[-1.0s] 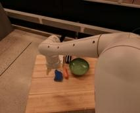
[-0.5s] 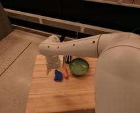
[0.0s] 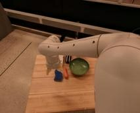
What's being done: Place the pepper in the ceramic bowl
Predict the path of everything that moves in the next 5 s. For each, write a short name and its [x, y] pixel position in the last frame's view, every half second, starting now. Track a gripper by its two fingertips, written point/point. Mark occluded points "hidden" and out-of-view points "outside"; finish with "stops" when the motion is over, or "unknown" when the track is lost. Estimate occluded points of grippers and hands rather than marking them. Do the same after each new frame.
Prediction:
orange-red pepper: [66, 73] [66, 73] [66, 73] [66, 73] [66, 73] [66, 73] [66, 73] [66, 73] [66, 73] [66, 74] [64, 71]
robot's right gripper: [49, 75]/[62, 73] [49, 75]/[62, 73] [49, 75]/[62, 73] [48, 67]/[61, 64] [49, 66]/[61, 63] [52, 70]/[64, 68] [58, 73]/[69, 71] [60, 75]/[72, 74] [64, 76]/[75, 76] [63, 77]/[74, 77] [64, 78]/[72, 78]

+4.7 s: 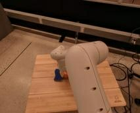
orange-red pepper: [66, 74] [62, 70] [59, 66] [56, 62] [65, 63] [74, 65] [79, 66] [81, 66] [83, 66] [81, 67] [78, 67]
robot's right gripper: [63, 78]/[73, 77] [65, 78]/[70, 78] [65, 74]/[66, 74] [56, 66]/[58, 66] [62, 64]/[64, 64] [74, 69]/[76, 69] [84, 70]/[85, 70] [82, 70]/[88, 71] [78, 68]/[92, 72] stops

